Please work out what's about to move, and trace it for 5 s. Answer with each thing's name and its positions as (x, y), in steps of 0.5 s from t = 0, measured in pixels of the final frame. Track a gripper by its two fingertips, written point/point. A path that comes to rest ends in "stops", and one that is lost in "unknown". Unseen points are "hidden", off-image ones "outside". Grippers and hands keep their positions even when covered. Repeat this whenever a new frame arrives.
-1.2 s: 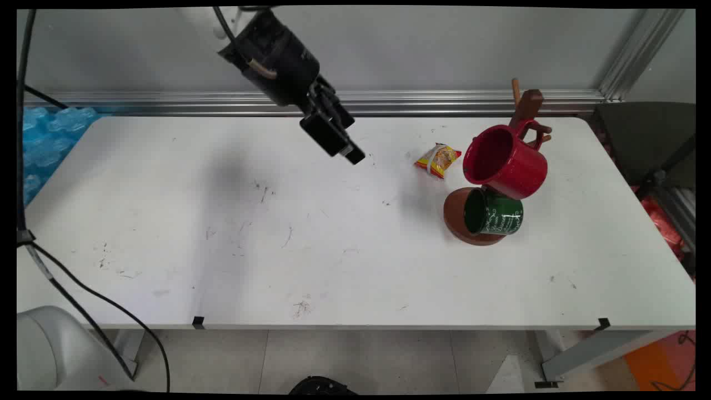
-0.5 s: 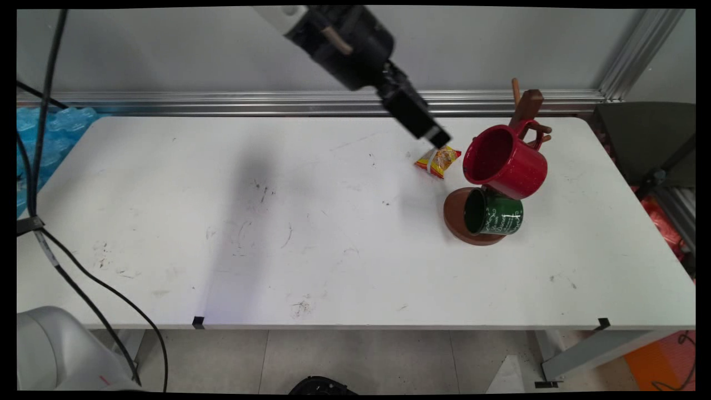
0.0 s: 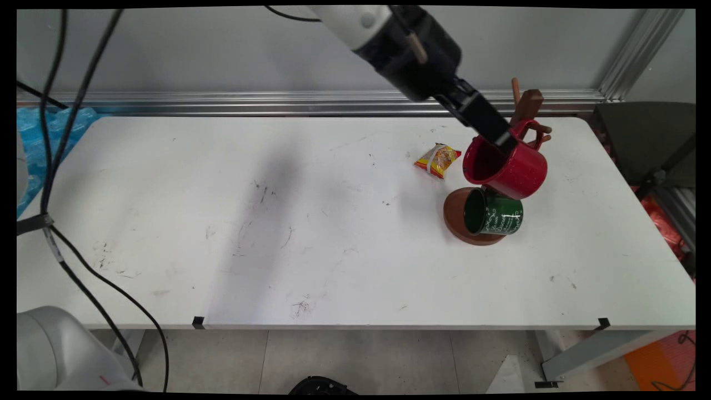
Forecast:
red mug: (507, 160) (507, 160) (507, 160) (506, 160) (505, 161) (508, 162) (519, 166) (519, 171) (495, 181) (440, 176) (379, 146)
black robot gripper: (510, 149)/(488, 123) (528, 162)/(503, 136) (547, 174)/(518, 149) (537, 176)/(516, 157) (528, 177)/(515, 165) (527, 179)/(519, 171) (540, 181)/(531, 174) (540, 188)/(531, 180) (513, 201)/(506, 192) (450, 197)/(445, 188) (383, 168)/(381, 160)

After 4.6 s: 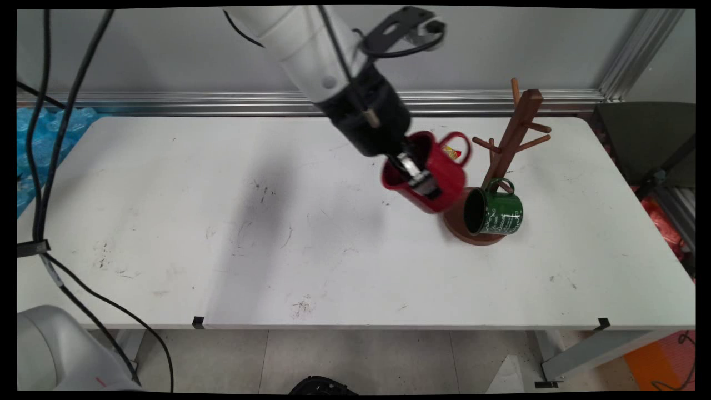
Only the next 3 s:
red mug: (425, 172) (367, 140) (323, 117) (302, 123) (295, 141) (290, 156) (290, 165)
black robot gripper: (434, 194)/(430, 186) (371, 161)/(368, 153) (325, 138)/(324, 130) (303, 142)/(302, 134) (294, 158)/(294, 150) (289, 173)/(289, 164) (289, 181)/(289, 173)

